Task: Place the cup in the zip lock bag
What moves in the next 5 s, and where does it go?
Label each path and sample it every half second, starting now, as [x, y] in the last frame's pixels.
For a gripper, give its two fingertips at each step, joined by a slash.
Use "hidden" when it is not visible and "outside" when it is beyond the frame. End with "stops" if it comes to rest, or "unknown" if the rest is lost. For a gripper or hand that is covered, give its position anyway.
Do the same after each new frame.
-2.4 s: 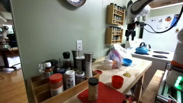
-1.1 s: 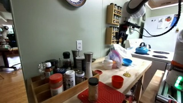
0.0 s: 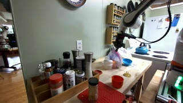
gripper: [116, 51]/[116, 51] [117, 52]/[117, 52] [117, 53]/[117, 53] [116, 54]/[116, 54] [116, 55]/[116, 55] [117, 56]/[114, 55] [119, 55]/[113, 54] [120, 55]/[113, 54] [122, 52]/[115, 51] [126, 48]/[120, 47] [126, 51]/[120, 50]

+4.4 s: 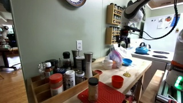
red plastic cup: [118, 82] [118, 82] [118, 82] [118, 82] [118, 82] [118, 82] [117, 81] [116, 75] [115, 62] [113, 53] [113, 50]
gripper: [126, 48]/[119, 47] [126, 49]/[120, 48] [130, 61]/[126, 61] [129, 66]/[125, 67] [125, 69]/[121, 71] [120, 75]/[117, 78] [118, 78]/[117, 80] [117, 75]/[117, 76] [116, 57]/[116, 57] [115, 54]/[115, 54] [116, 49]/[115, 49]

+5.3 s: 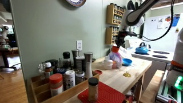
red plastic cup: [115, 49] [118, 51] [119, 51] [121, 51] [120, 52] [118, 52] [116, 53] [115, 54] [114, 56] [113, 58] [112, 60]
gripper: [118, 49]/[118, 49] [120, 51]/[120, 51] [122, 51]/[122, 51] [123, 50]/[123, 50] [123, 51]/[123, 51] [121, 51]/[121, 51] [117, 51]/[117, 51] [117, 53]/[117, 53] [117, 55]/[117, 56] [114, 56]/[113, 56] [113, 59]/[113, 59]

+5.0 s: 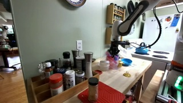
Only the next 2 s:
gripper: [113, 59]/[113, 59] [115, 58]/[110, 58] [115, 55]/[108, 55] [115, 49]/[109, 48] [121, 39]/[115, 37]

